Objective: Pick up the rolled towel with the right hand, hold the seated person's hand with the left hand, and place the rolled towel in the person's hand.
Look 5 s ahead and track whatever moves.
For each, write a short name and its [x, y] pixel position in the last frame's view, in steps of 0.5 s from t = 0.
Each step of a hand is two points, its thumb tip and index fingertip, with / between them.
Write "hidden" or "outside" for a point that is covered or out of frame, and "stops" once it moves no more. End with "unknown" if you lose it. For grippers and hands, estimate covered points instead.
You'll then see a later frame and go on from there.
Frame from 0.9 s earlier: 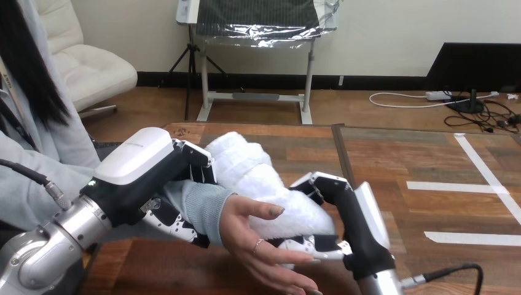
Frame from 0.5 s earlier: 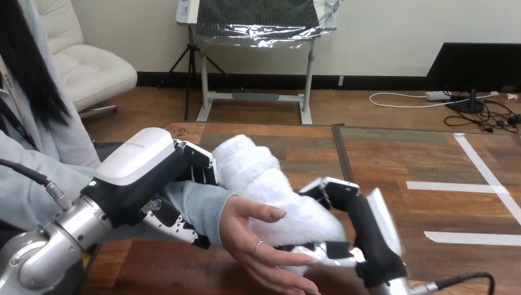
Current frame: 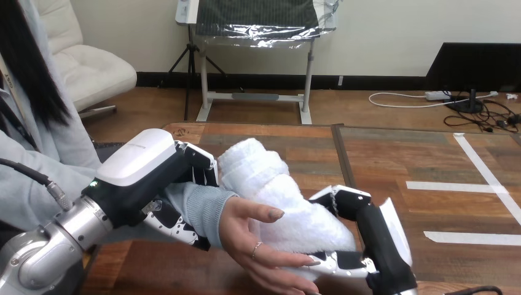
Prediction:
rolled white towel: [282, 209] [287, 212] [289, 211] [292, 211] [295, 211] [298, 212] [301, 213] [302, 214] [300, 214] [297, 214] [289, 213]
left robot hand: [206, 246]/[214, 188] [206, 245]/[214, 187] [205, 245]/[211, 186] [204, 245]/[210, 186] [203, 246]/[209, 185] [203, 247]/[208, 185] [206, 245]/[211, 185] [209, 243]/[215, 184] [213, 242]/[219, 182] [217, 242]/[223, 181] [221, 245]/[221, 178]
right robot hand: [288, 260]/[300, 208] [292, 263]/[306, 209] [295, 262]/[309, 207] [297, 263]/[312, 207] [299, 264]/[314, 207] [301, 266]/[317, 207] [306, 266]/[321, 208] [307, 266]/[322, 208] [306, 266]/[320, 208] [304, 266]/[317, 208] [302, 267]/[309, 199]
person's hand: [283, 214]/[319, 262] [276, 202]/[313, 255] [264, 181]/[316, 231] [254, 169]/[310, 217] [244, 158]/[303, 205] [236, 149]/[298, 191] [254, 168]/[293, 182] [264, 173]/[289, 181] [268, 175]/[285, 183] [272, 178]/[282, 186] [268, 180]/[274, 186]

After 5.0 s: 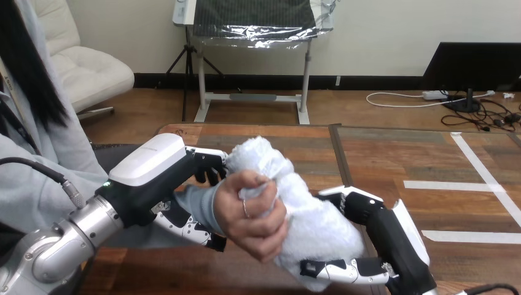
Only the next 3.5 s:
rolled white towel: [289, 213] [285, 205] [282, 208] [280, 215] [278, 221] [277, 224] stops
left robot hand: [221, 245]/[221, 178] [226, 244]/[225, 165] [229, 249]/[229, 162] [232, 255]/[231, 170] [233, 255]/[232, 174] [234, 250]/[232, 174] [236, 246]/[232, 173] [240, 243]/[234, 156]
right robot hand: [302, 267]/[309, 199] [300, 269]/[304, 182] [303, 266]/[300, 175] [306, 264]/[296, 183] [304, 267]/[294, 191] [303, 272]/[292, 197] [303, 275]/[292, 202] [303, 276]/[293, 204]
person's hand: [268, 180]/[274, 186] [269, 174]/[274, 179] [267, 180]/[271, 183] [263, 192]/[268, 193] [261, 202]/[267, 202] [260, 206]/[266, 205] stops

